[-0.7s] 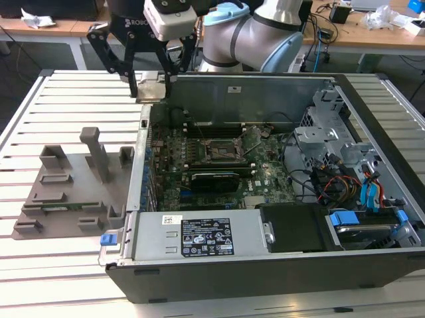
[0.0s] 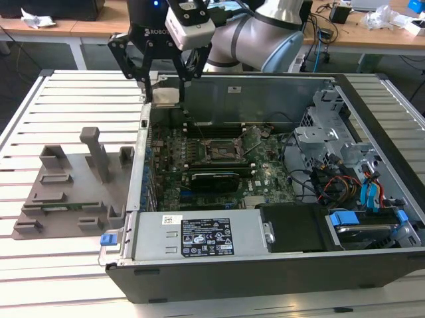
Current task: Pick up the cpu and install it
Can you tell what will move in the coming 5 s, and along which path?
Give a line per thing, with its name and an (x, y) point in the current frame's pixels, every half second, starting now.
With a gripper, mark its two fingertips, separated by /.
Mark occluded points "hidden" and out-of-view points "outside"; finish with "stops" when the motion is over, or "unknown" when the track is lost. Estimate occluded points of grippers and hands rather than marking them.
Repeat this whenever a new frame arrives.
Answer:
square silver CPU: (165, 97) (172, 101) (177, 104) (182, 106) (186, 109) (191, 112) (196, 115) (202, 118) (207, 121) (212, 123) (217, 125)
gripper: (180, 101)/(153, 101) (186, 104)/(159, 104) (191, 107)/(165, 107) (196, 109)/(169, 109) (199, 111)/(174, 112) (204, 114)/(178, 115) (210, 117)/(185, 117) (214, 119)/(189, 120) (218, 124)/(195, 125) (224, 125)/(201, 125) (232, 126)/(210, 126)

